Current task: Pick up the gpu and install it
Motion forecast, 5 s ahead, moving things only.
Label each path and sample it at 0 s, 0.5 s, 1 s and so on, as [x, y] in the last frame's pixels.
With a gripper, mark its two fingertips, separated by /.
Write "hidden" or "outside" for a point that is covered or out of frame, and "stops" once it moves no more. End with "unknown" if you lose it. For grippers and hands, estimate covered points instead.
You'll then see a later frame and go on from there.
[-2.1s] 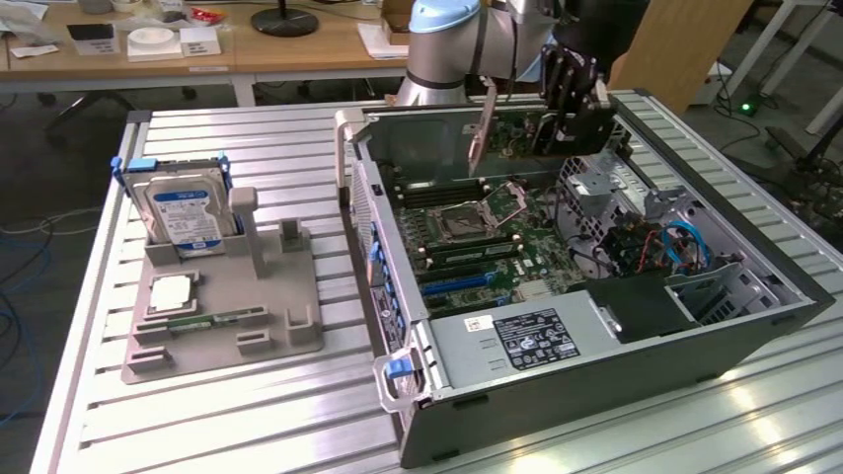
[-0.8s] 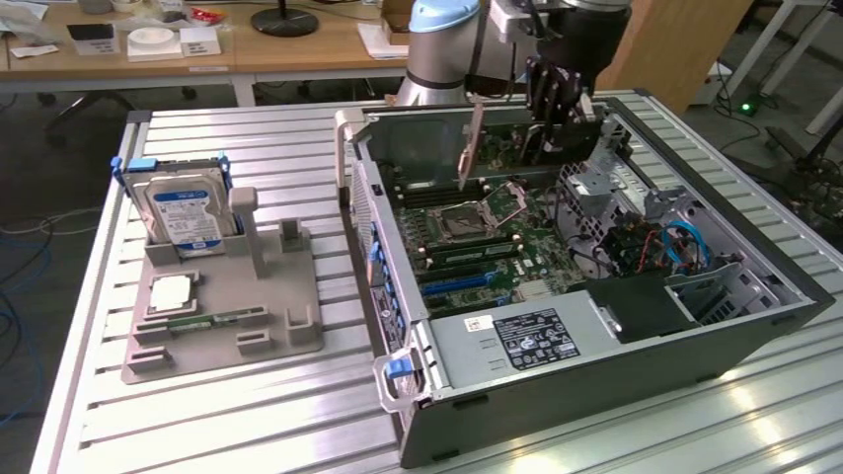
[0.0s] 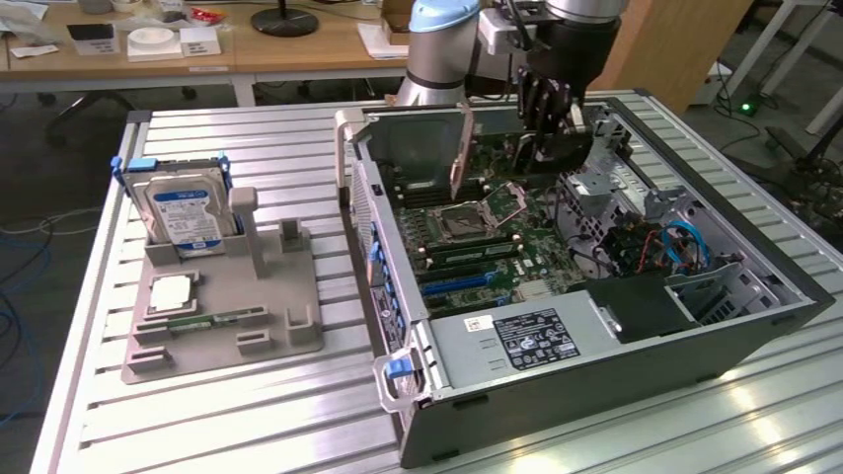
graphics card with metal bracket: [523, 153] [517, 157] [514, 161] [512, 165] [511, 168] [509, 172] [507, 176] [507, 182] [506, 187] [505, 192] [504, 197]
gripper: [528, 161]/[534, 171] [523, 165]/[529, 175] [518, 168]/[524, 179] [518, 172]/[523, 182] [517, 174]/[523, 184] [517, 178]/[523, 189] [513, 181]/[519, 192] [515, 188]/[520, 200] [515, 194]/[520, 206] stops

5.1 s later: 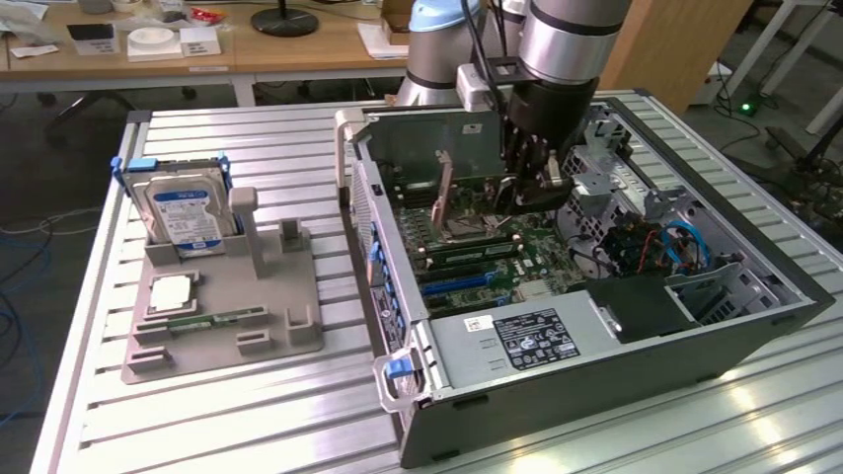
graphics card with metal bracket: [503, 198] [502, 201] [502, 203] [501, 204] [500, 205] [499, 207] [496, 210] [493, 213] [492, 215] stops
gripper: [510, 199]/[515, 211] [508, 204]/[513, 216] [507, 206]/[512, 217] [507, 207]/[512, 218] [506, 208]/[511, 220] [505, 209]/[510, 221] [501, 213]/[505, 224] [499, 216]/[503, 227] [498, 218]/[503, 230] stops

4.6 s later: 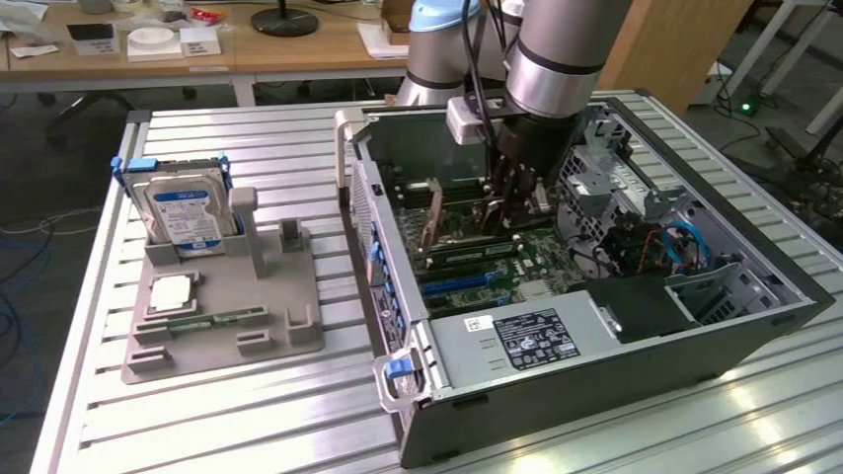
graphics card with metal bracket: [491, 219] [490, 220] [489, 221] [485, 223] [482, 227] [479, 232] [478, 236] [477, 240] [476, 244] [475, 247] [473, 250]
gripper: [497, 221]/[502, 233] [494, 224]/[499, 235] [493, 226]/[498, 237] [487, 231]/[493, 243] [487, 234]/[493, 245] [486, 238]/[491, 250] [484, 242]/[490, 254] [483, 244]/[488, 256] [482, 247]/[487, 259] [482, 249]/[487, 261] [478, 252]/[483, 264]

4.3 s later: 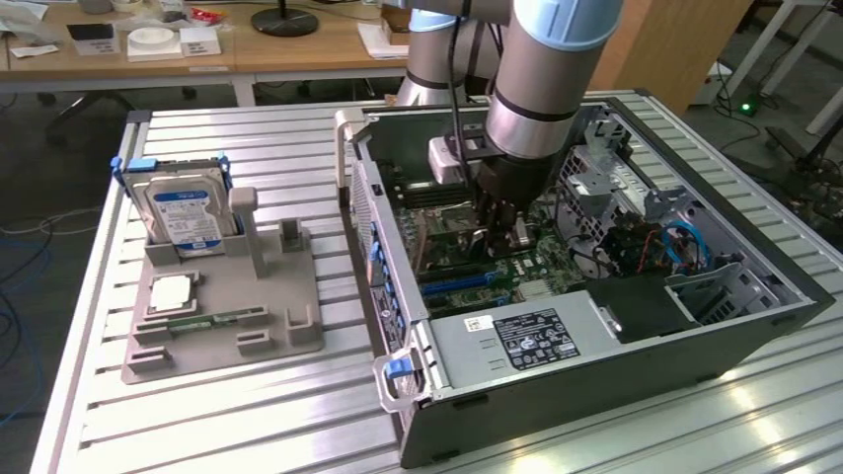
graphics card with metal bracket: [476, 246] [474, 249] [472, 252] [470, 254] [468, 257] [467, 259] [466, 260] stops
gripper: [482, 248]/[487, 260] [479, 250]/[484, 262] [476, 256]/[481, 267] [474, 258]/[479, 270] [472, 261]/[477, 272] [471, 263]/[475, 275] [471, 265]/[475, 277] [468, 266]/[473, 278] stops

